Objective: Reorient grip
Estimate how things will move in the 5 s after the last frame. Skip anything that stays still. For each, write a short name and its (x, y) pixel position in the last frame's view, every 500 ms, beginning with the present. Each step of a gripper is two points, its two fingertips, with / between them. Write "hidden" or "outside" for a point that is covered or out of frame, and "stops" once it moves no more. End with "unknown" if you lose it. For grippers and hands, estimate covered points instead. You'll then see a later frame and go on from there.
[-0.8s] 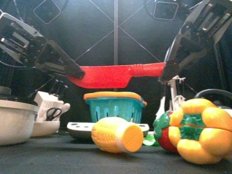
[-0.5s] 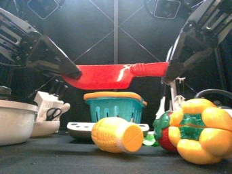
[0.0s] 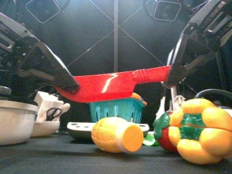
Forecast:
red toy knife: (117, 84) (117, 79) (123, 74) (115, 73) (112, 76) (112, 76) (112, 77) (112, 76) (112, 76) (112, 75) (112, 67)
yellow toy bell pepper: (202, 131) (202, 131) (202, 131) (202, 131) (202, 131) (202, 131) (202, 131) (203, 132) (206, 132) (208, 132) (208, 132)
left gripper: (78, 89)/(75, 89) (77, 82)/(74, 83) (86, 77)/(83, 77) (78, 75)/(75, 76) (79, 77)/(77, 78) (81, 77)/(78, 78) (82, 78)/(79, 78) (81, 77)/(79, 78) (80, 77)/(78, 77) (79, 76)/(77, 77) (75, 69)/(72, 70)
right gripper: (166, 86)/(165, 84) (167, 85)/(165, 83) (163, 78)/(160, 78) (192, 72)/(189, 70) (175, 77)/(171, 75) (146, 100)/(158, 102) (117, 123)/(144, 129) (120, 101)/(143, 111) (132, 68)/(146, 80) (144, 35)/(148, 49) (165, 37)/(165, 46)

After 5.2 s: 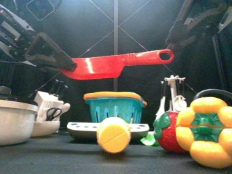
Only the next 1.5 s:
red toy knife: (113, 65) (115, 62) (115, 60) (115, 58)
left gripper: (75, 67)/(73, 68) (76, 65)/(74, 66) (72, 61)/(70, 62) (68, 57)/(66, 59)
right gripper: (170, 44)/(170, 50) (157, 49)/(165, 54) (156, 52)/(162, 55) (155, 55)/(160, 57)

